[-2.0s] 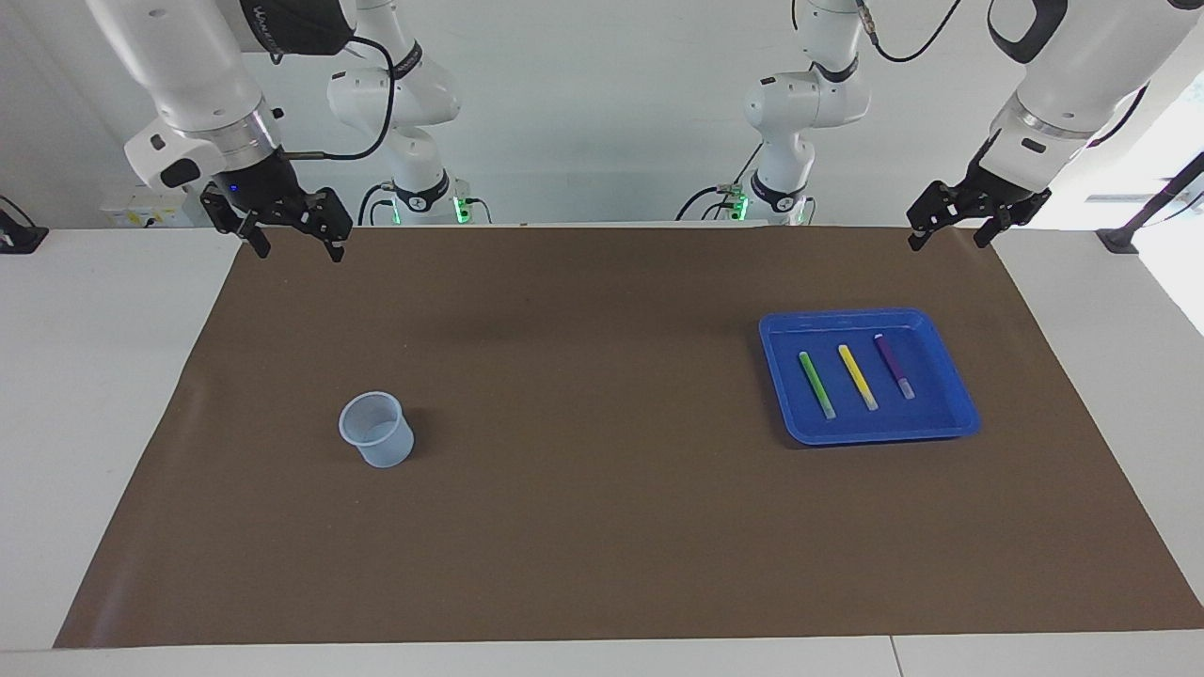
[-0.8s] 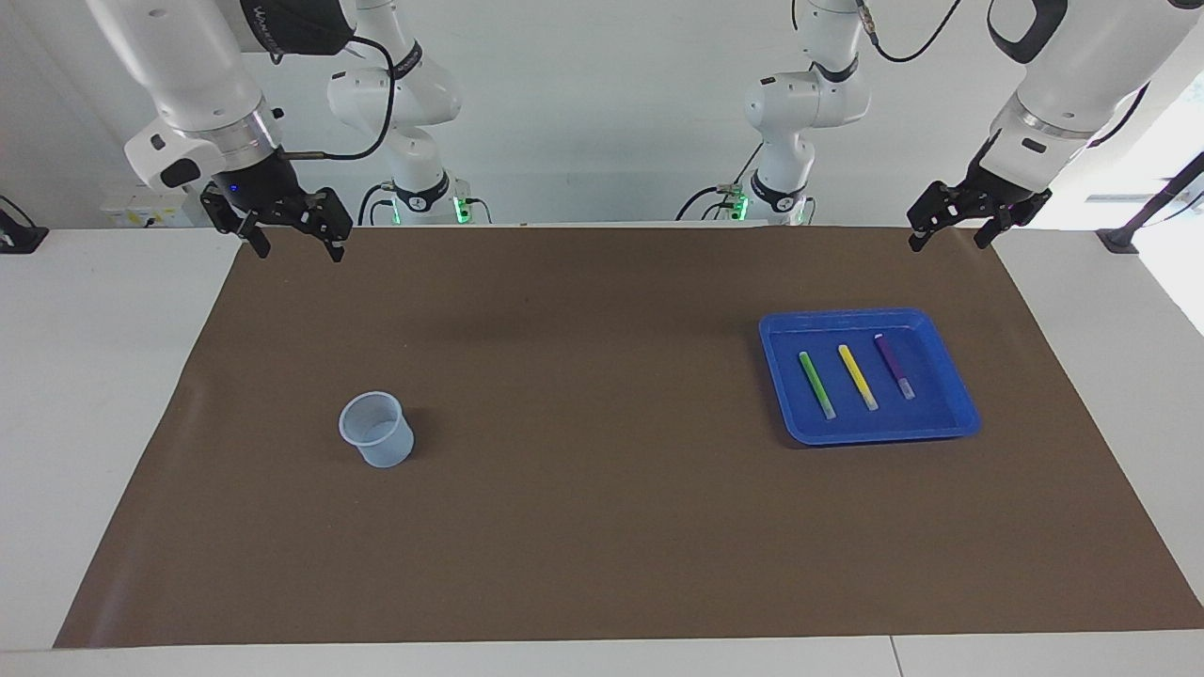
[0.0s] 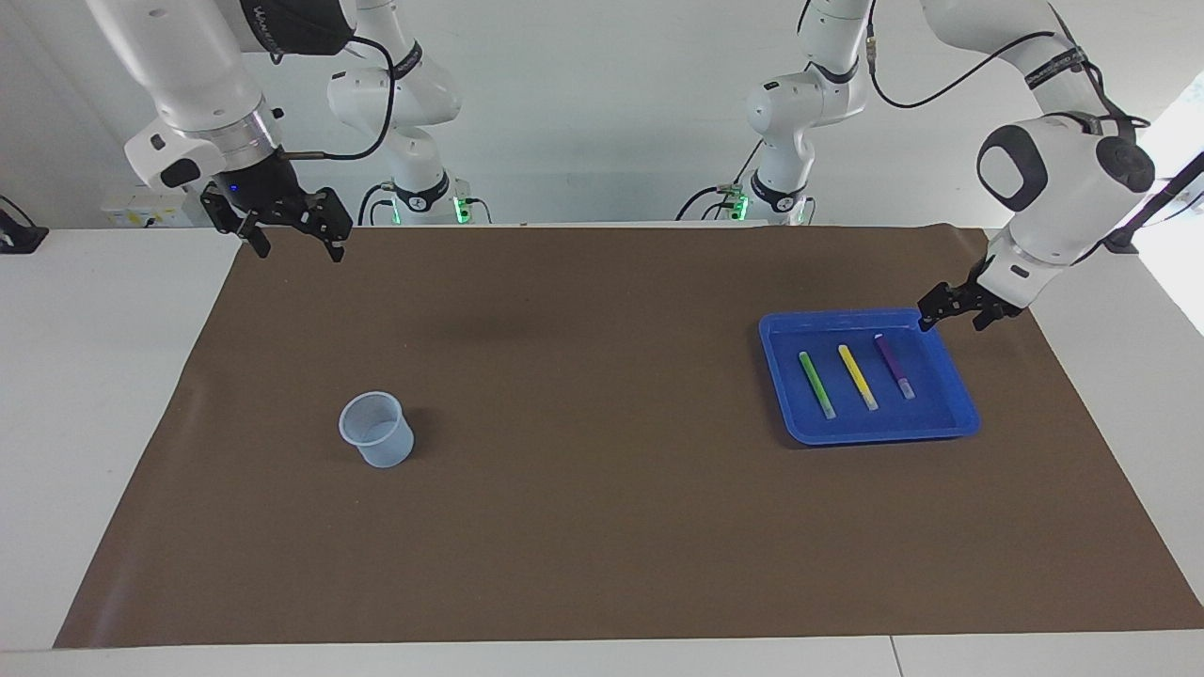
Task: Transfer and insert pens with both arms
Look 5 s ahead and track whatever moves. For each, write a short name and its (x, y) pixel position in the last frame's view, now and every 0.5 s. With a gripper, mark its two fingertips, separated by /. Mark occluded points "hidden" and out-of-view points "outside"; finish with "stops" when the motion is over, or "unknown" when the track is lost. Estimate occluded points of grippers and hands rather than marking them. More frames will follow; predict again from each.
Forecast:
purple pen: (894, 367) (894, 367) (894, 367) (894, 367) (903, 367) (905, 367) (918, 344) (882, 329) (747, 283) (641, 272) (596, 269)
robot's left gripper: (922, 328)/(973, 326) (894, 365)/(941, 364) (884, 376)/(928, 375) (888, 383)/(916, 382) (898, 384)/(906, 384) (899, 384)/(907, 384) (914, 364)/(923, 362) (852, 337)/(856, 332) (753, 304)/(754, 296) (641, 289)/(640, 280) (595, 286)/(592, 278)
robot's right gripper: (268, 253)/(337, 257) (268, 253)/(337, 257) (269, 253)/(337, 257) (268, 253)/(337, 257) (269, 253)/(337, 257) (268, 253)/(337, 257) (268, 253)/(337, 257) (263, 252)/(331, 257) (304, 253)/(370, 252) (408, 248)/(467, 241) (488, 250)/(546, 238)

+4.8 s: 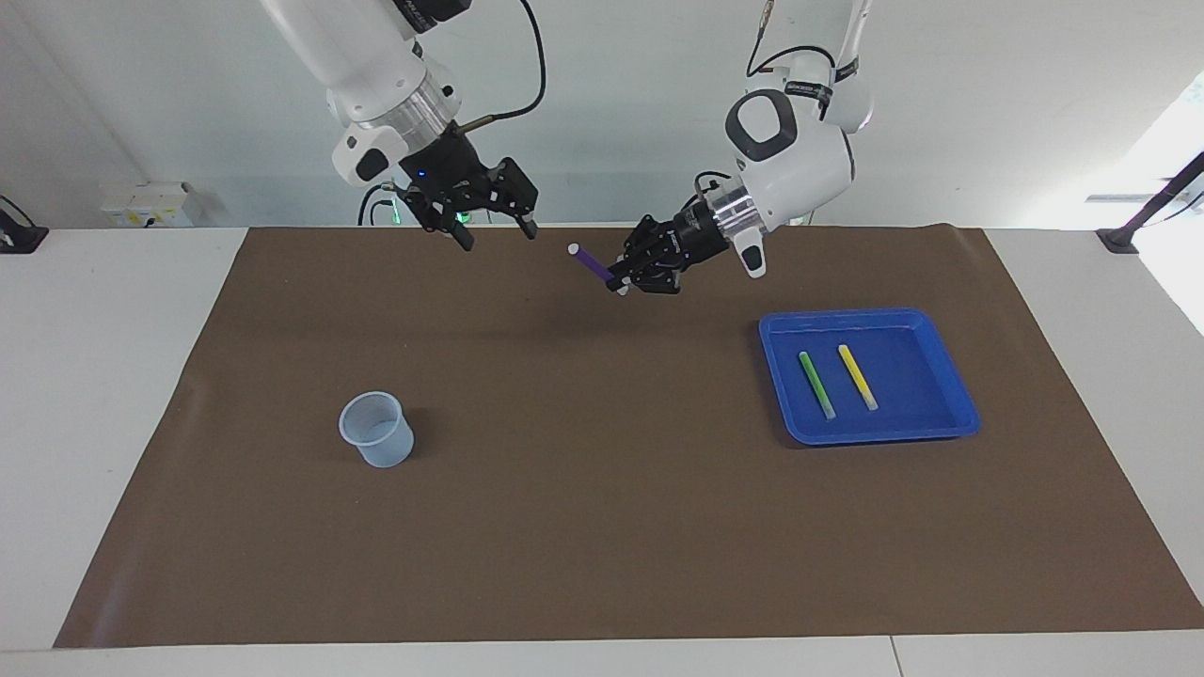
purple pen: (598, 269) (590, 271) (589, 272) (589, 274) (585, 278) (573, 284) (544, 298) (462, 333) (359, 387) (361, 414) (363, 423)
robot's left gripper: (607, 288)/(605, 280) (594, 289)/(591, 280) (595, 290)/(591, 281) (596, 292)/(592, 283) (594, 292)/(590, 284) (593, 293)/(589, 284) (602, 304)/(580, 261) (630, 320)/(603, 276) (677, 346)/(647, 305) (736, 358)/(716, 319) (788, 358)/(793, 326)
robot's right gripper: (468, 245)/(527, 235) (513, 263)/(570, 250) (530, 264)/(580, 251) (541, 271)/(580, 260) (561, 267)/(577, 262) (565, 266)/(575, 263) (524, 287)/(535, 285) (395, 329)/(407, 326) (341, 370)/(353, 367) (343, 405)/(355, 401) (344, 409)/(356, 406)

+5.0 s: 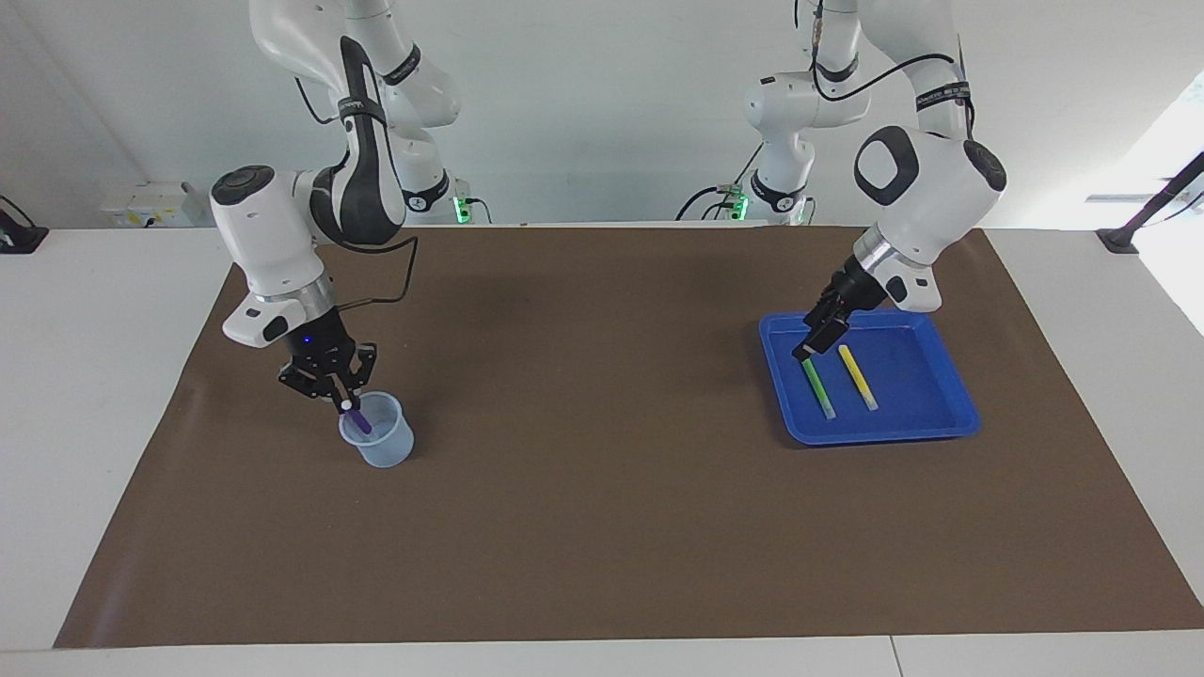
yellow pen: (858, 378) (858, 378) (858, 378) (858, 378) (857, 378) (859, 377) (859, 364) (855, 340) (742, 292) (669, 280) (588, 277)
robot's left gripper: (794, 358)/(802, 327) (826, 365)/(859, 340) (848, 376)/(893, 368) (832, 382)/(875, 380) (839, 384)/(867, 383) (850, 384)/(858, 384) (860, 371)/(868, 370) (832, 333)/(837, 329) (743, 299)/(745, 292) (634, 292)/(633, 284) (568, 286)/(565, 278)
robot's right gripper: (345, 409)/(356, 407) (326, 411)/(371, 400) (307, 400)/(369, 389) (284, 336)/(352, 336) (288, 295)/(358, 298) (276, 276)/(347, 280) (281, 260)/(352, 263) (284, 261)/(354, 264) (284, 261)/(355, 264) (308, 266)/(378, 269) (394, 266)/(457, 267)

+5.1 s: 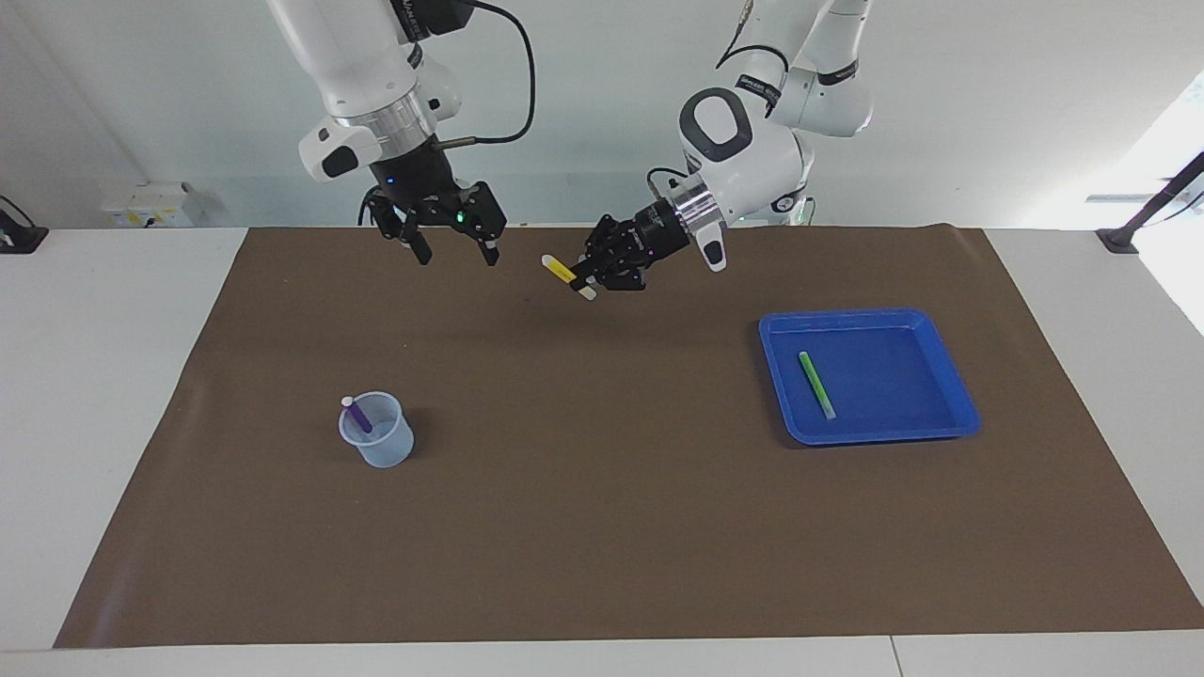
yellow pen: (568, 276) (568, 276) (568, 276) (570, 280) (568, 280) (566, 281) (526, 300) (401, 359) (365, 394) (376, 410) (387, 411)
robot's left gripper: (569, 288)/(565, 280) (568, 288)/(564, 280) (568, 289)/(564, 281) (570, 291)/(566, 283) (568, 290)/(563, 282) (582, 304)/(566, 277) (606, 317)/(577, 275) (638, 338)/(611, 300) (689, 357)/(671, 319) (736, 360)/(744, 326) (772, 366)/(802, 340)
robot's right gripper: (422, 261)/(485, 263) (487, 278)/(547, 275) (512, 276)/(570, 272) (525, 271)/(570, 268) (549, 271)/(560, 270) (543, 274)/(555, 273) (480, 304)/(491, 302) (387, 346)/(400, 344) (344, 382)/(357, 380) (356, 398)/(368, 395) (372, 402)/(383, 399)

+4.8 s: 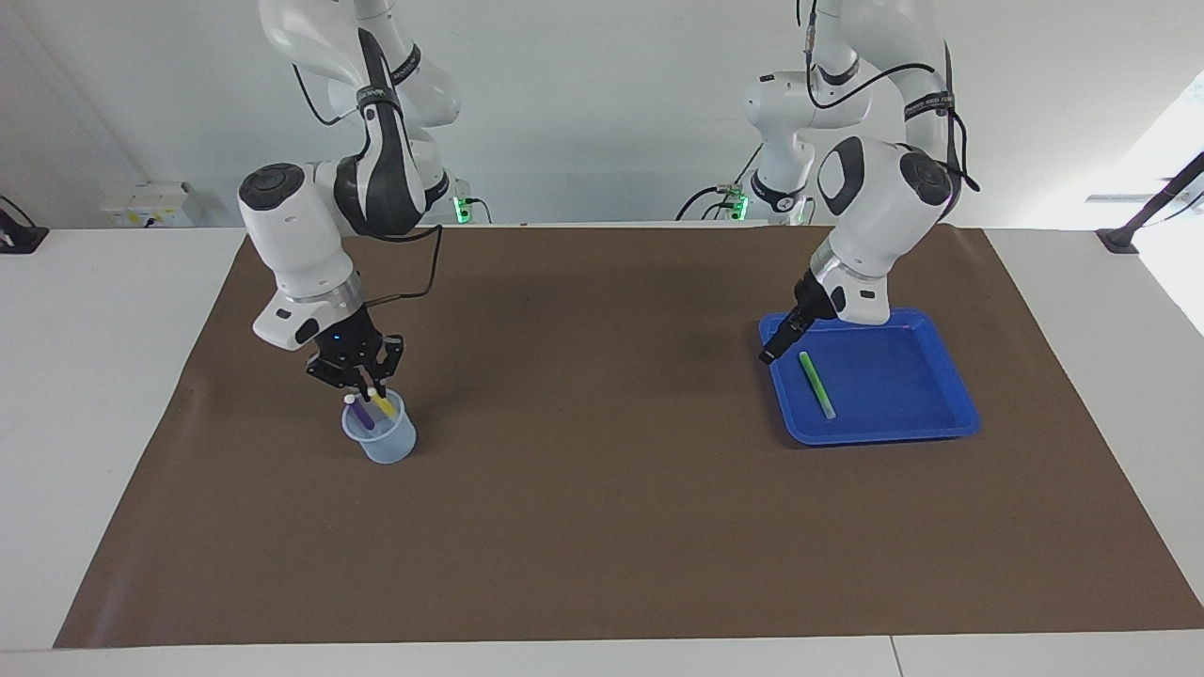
green pen: (816, 385) (816, 385) (816, 385) (816, 385) (822, 384) (826, 381) (822, 362) (744, 319) (654, 313) (580, 302) (546, 276)
robot's left gripper: (761, 361)/(785, 333) (805, 366)/(849, 357) (802, 390)/(847, 389) (800, 398)/(838, 397) (815, 399)/(825, 398) (822, 397)/(831, 397) (820, 370)/(827, 366) (751, 332)/(753, 325) (653, 331)/(652, 321) (568, 309)/(566, 299) (552, 293)/(548, 284)
robot's right gripper: (370, 396)/(381, 394) (367, 403)/(387, 398) (331, 388)/(393, 372) (294, 335)/(362, 328) (292, 280)/(361, 278) (291, 267)/(361, 264) (291, 267)/(361, 264) (304, 266)/(374, 263) (332, 263)/(400, 263) (440, 256)/(498, 250) (491, 267)/(547, 259)

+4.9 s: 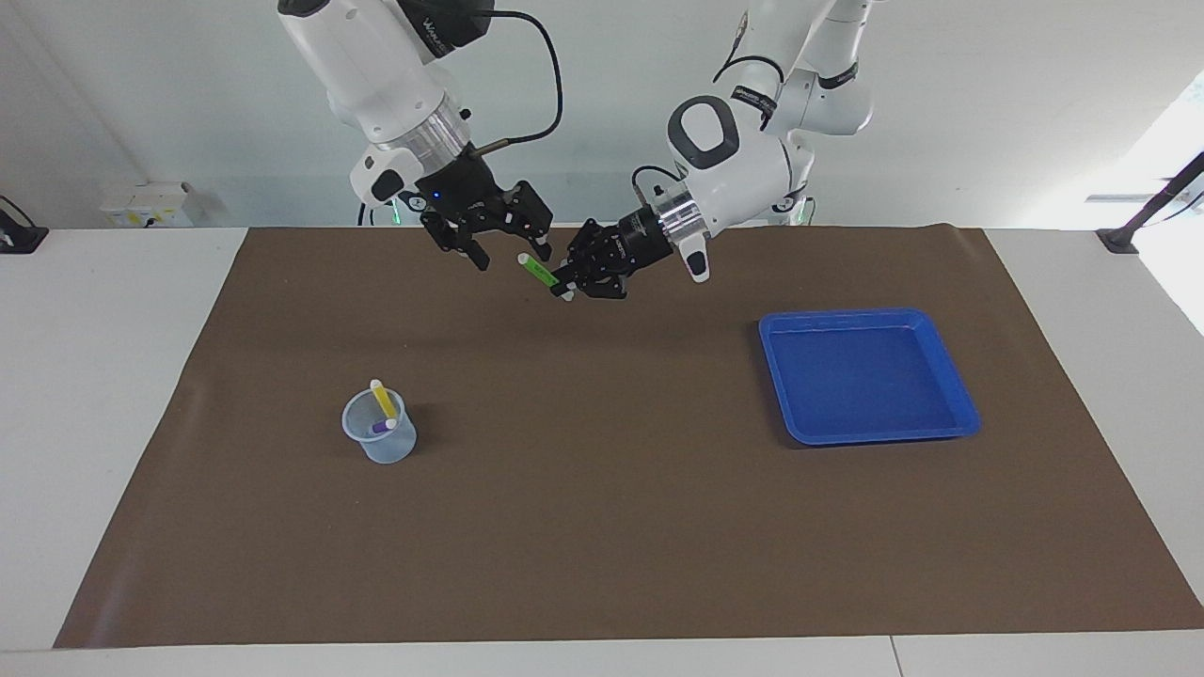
green pen: (546, 276) (549, 276) (551, 278) (551, 278) (491, 311) (432, 343) (382, 370) (364, 399) (378, 427) stops
robot's left gripper: (550, 293)/(546, 284) (554, 292)/(551, 284) (555, 294)/(552, 285) (555, 294)/(552, 285) (563, 306)/(550, 277) (611, 336)/(592, 296) (711, 356)/(715, 318) (802, 347)/(835, 322) (860, 301)/(917, 292) (870, 239)/(935, 239) (870, 246)/(935, 246)
robot's right gripper: (487, 266)/(544, 257) (501, 274)/(547, 268) (515, 270)/(550, 265) (529, 270)/(539, 269) (506, 285)/(516, 284) (407, 332)/(419, 330) (344, 369)/(356, 367) (340, 380)/(359, 376) (299, 373)/(367, 360) (267, 312)/(339, 307) (248, 276)/(320, 276)

